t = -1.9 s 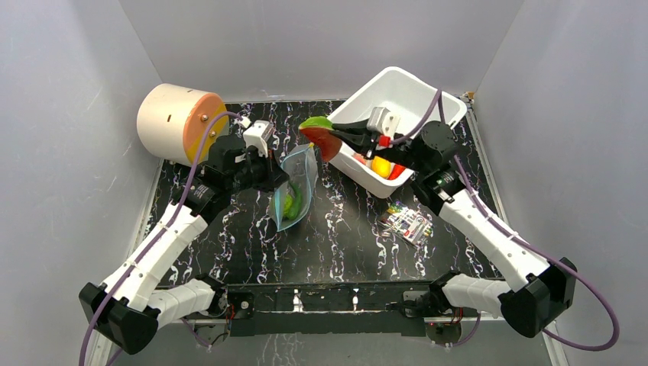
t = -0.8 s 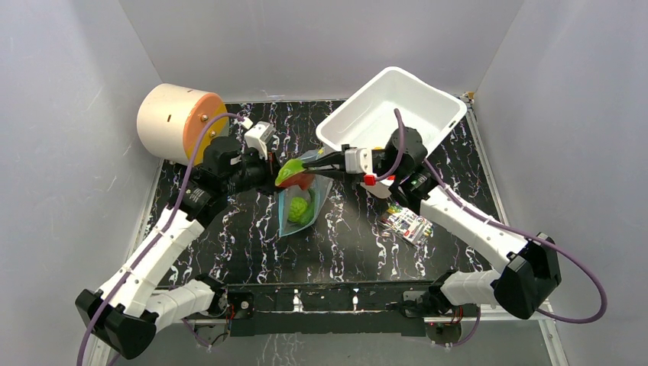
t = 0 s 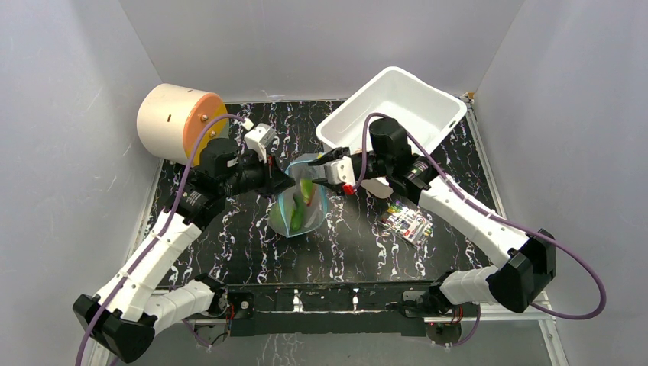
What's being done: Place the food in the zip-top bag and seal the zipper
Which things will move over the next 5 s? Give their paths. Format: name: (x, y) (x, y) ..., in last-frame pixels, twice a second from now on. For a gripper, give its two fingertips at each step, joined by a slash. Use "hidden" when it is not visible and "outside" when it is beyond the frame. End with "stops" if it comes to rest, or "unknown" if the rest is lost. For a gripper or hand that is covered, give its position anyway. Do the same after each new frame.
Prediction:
clear zip-top bag: (299, 197) (301, 196) (285, 183) (275, 176) (264, 177) (263, 185) (265, 189) (267, 192) (269, 192) (277, 189) (293, 188)
watermelon slice: (306, 193) (307, 205) (295, 192) (285, 186) (272, 188) (271, 195) (273, 200) (274, 202) (278, 202) (289, 202) (302, 202)
bumpy green fruit: (283, 215) (294, 207) (283, 199) (271, 193) (248, 194) (241, 196) (243, 196) (243, 197) (246, 198) (257, 200) (276, 204)
yellow mango: hidden (380, 162) (380, 162) (380, 162) (380, 162) (380, 162) (380, 161) (380, 161) (380, 153) (375, 137) (356, 142)
robot's left gripper: (295, 182)/(295, 182) (289, 181)/(289, 181) (267, 172)/(267, 172) (249, 164)/(249, 164) (252, 159)/(252, 159) (263, 173)/(263, 173) (274, 181)/(274, 181) (275, 183)/(275, 183) (277, 180)/(277, 180) (285, 175)/(285, 175) (290, 170)/(290, 170)
robot's right gripper: (310, 180)/(308, 168) (310, 166)/(312, 151) (333, 107)/(346, 104) (359, 127)/(372, 128) (379, 133)/(391, 135) (374, 136)/(394, 140) (374, 154)/(390, 153) (376, 154)/(388, 154) (377, 140)/(389, 141) (371, 114)/(385, 114) (343, 125)/(356, 125)

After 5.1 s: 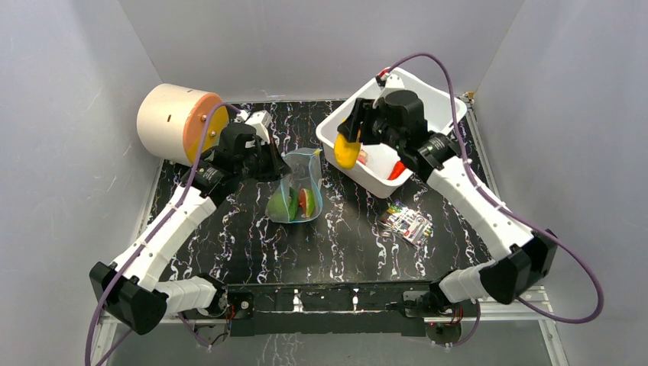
clear zip-top bag: (297, 187) (302, 187) (307, 188) (310, 188) (311, 189) (308, 192) (306, 193) (302, 195) (294, 197) (288, 198) (288, 199)
watermelon slice: (306, 202) (312, 203) (316, 204) (319, 206) (320, 207) (315, 210) (311, 211) (306, 214) (299, 214) stops
bumpy green fruit: (280, 204) (286, 205) (291, 206) (293, 207) (293, 207) (299, 206) (298, 204) (294, 204) (284, 207) (275, 212) (274, 213)
yellow mango: (347, 150) (329, 157) (314, 172) (314, 188) (314, 199) (310, 187) (312, 187) (310, 189) (300, 190) (291, 192) (292, 193)
robot's left gripper: (291, 170)/(291, 170) (299, 170)/(299, 170) (302, 169)/(302, 169) (304, 169)/(304, 169) (304, 170)/(304, 170) (300, 173)/(300, 173) (290, 175)/(290, 175) (284, 178)/(284, 178) (279, 181)/(279, 181) (279, 183)/(279, 183) (278, 187)/(278, 187)
robot's right gripper: (342, 127)/(355, 126) (322, 138)/(333, 137) (304, 157)/(315, 155) (310, 167)/(323, 165) (308, 171)/(325, 167) (311, 165)/(329, 158) (342, 142)/(363, 136) (360, 140)/(379, 138) (344, 153)/(362, 152) (351, 170)/(367, 169) (363, 160)/(380, 157)

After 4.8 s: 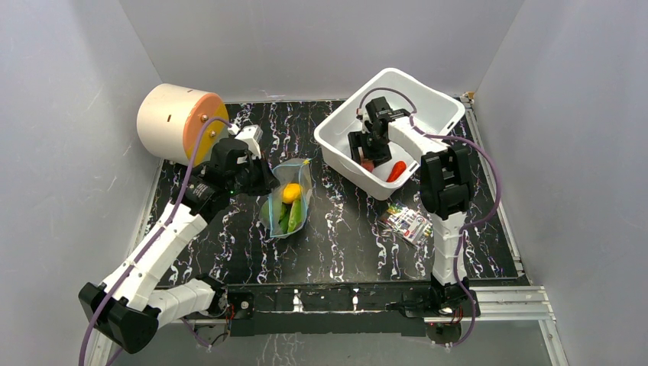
pink peach: (367, 161) (373, 153) (378, 146) (379, 128) (353, 136) (310, 166) (305, 179) (310, 185) (311, 189) (303, 206) (304, 208)
robot's left gripper: (279, 183)/(279, 183) (278, 187)/(278, 187) (279, 187)/(279, 187) (280, 184)/(280, 184) (282, 182)/(282, 182) (285, 177)/(285, 177) (288, 179)/(288, 179) stops
robot's right gripper: (354, 168)/(371, 166) (367, 155)/(385, 152) (369, 148)/(387, 145) (374, 130)/(394, 128) (361, 129)/(381, 128) (327, 152)/(343, 150) (291, 184)/(306, 182) (300, 189)/(318, 188) (303, 190)/(322, 189) (298, 195)/(321, 192) (300, 170)/(321, 164)

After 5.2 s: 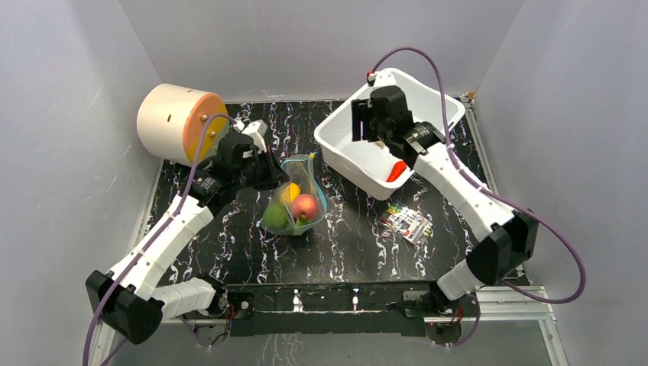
yellow mango: (291, 193) (300, 191) (302, 188) (304, 189) (299, 189) (293, 190) (290, 189) (291, 189) (293, 190) (291, 190) (288, 197)
garlic bulb: (381, 139) (381, 139) (381, 139) (383, 139) (384, 138) (385, 117) hidden hidden hidden hidden (306, 182)
robot's right gripper: (354, 127)/(372, 125) (376, 136)/(394, 135) (372, 129)/(391, 129) (377, 138)/(390, 138) (378, 134)/(389, 134) (379, 108)/(391, 109) (350, 117)/(362, 117) (312, 148)/(322, 144) (297, 180)/(307, 175) (290, 186)/(305, 180) (290, 180)/(313, 172)

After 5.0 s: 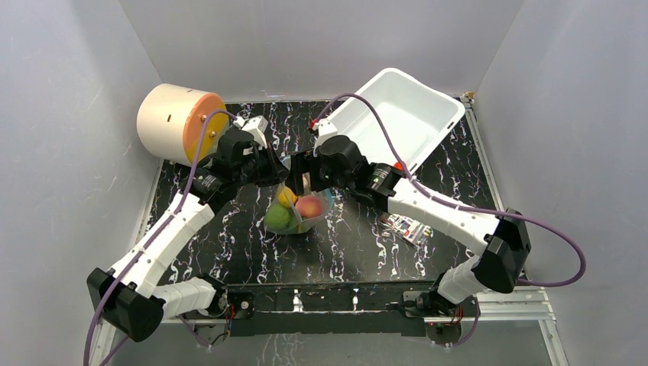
clear zip-top bag: (298, 197) (298, 195) (297, 195) (297, 196) (296, 197) (295, 198) (294, 198) (293, 199) (289, 201) (284, 205) (279, 207)
bumpy green fruit: (278, 217) (279, 218) (278, 217) (278, 217) (278, 217) (278, 217) (277, 216) (276, 216) (274, 217) (269, 220) (264, 221)
pink peach: (310, 206) (310, 206) (308, 209) (307, 210) (306, 211) (305, 212) (304, 213) (303, 213) (299, 218) (292, 223) (288, 227)
garlic bulb: (306, 182) (300, 182) (300, 182) (300, 183) (299, 183) (297, 183) (297, 183) (297, 184) (297, 187) (293, 190) (292, 192)
red-orange carrot: (397, 171) hidden (397, 171) (397, 171) (392, 172) (388, 173) (384, 172) stops
white plastic bin: (389, 131) (389, 131) (389, 131) (388, 131) (378, 133) (367, 134) (358, 134) stops
robot's left gripper: (291, 174)/(291, 174) (288, 174)/(288, 174) (286, 178)/(286, 178) (286, 178)/(286, 178) (286, 178)/(286, 178) (285, 179)/(285, 179) (281, 180)/(281, 180) (280, 181)/(280, 181) (277, 183)/(277, 183) (275, 183)/(275, 183) (275, 188)/(275, 188)
robot's right gripper: (287, 182)/(309, 174) (332, 147)/(357, 153) (400, 153)/(420, 165) (405, 159)/(419, 167) (406, 160)/(410, 162) (404, 157)/(408, 159) (405, 159)/(409, 160) (402, 146)/(407, 147) (401, 141)/(415, 142) (393, 127)/(413, 130) (368, 143)/(388, 144)

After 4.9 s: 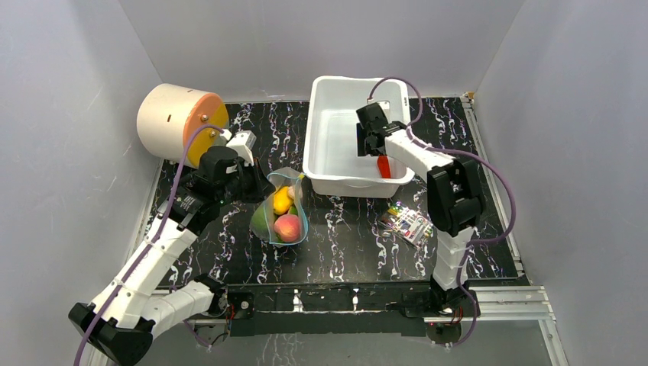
clear zip-top bag: (279, 207) (279, 207) (279, 207) (280, 207) (281, 208) (284, 210) (290, 214) (297, 218) (301, 222) (301, 225) (300, 228)
bumpy green fruit: (264, 221) (264, 221) (264, 221) (264, 221) (265, 220) (267, 221) (274, 226) (281, 230) (287, 231) stops
yellow mango: (282, 200) (282, 200) (282, 200) (283, 200) (285, 201) (289, 203) (295, 206) (300, 209) (304, 211) (305, 214) (307, 216)
pink peach: (288, 227) (288, 227) (288, 227) (288, 227) (290, 229) (292, 233) (297, 237) (302, 241) (305, 243) (301, 245) (298, 248)
red-orange carrot: (384, 168) (383, 169) (375, 165) (375, 152) (362, 142) (338, 143) (324, 174) (311, 205) (307, 221) (311, 224) (316, 227)
robot's left gripper: (275, 188)/(275, 188) (274, 189)/(274, 189) (274, 189)/(274, 189) (275, 188)/(275, 188) (280, 189)/(280, 189) (284, 186)/(284, 186) (294, 189)/(294, 189) (297, 194)/(297, 194) (300, 200)/(300, 200) (299, 201)/(299, 201) (298, 205)/(298, 205)
robot's right gripper: (368, 152)/(389, 151) (370, 164)/(386, 163) (367, 153)/(375, 153) (367, 130)/(375, 130) (352, 121)/(360, 119) (318, 146)/(322, 139) (292, 208)/(291, 197) (299, 223)/(297, 213) (313, 229)/(308, 207) (325, 214)/(324, 191) (327, 216)/(327, 203)

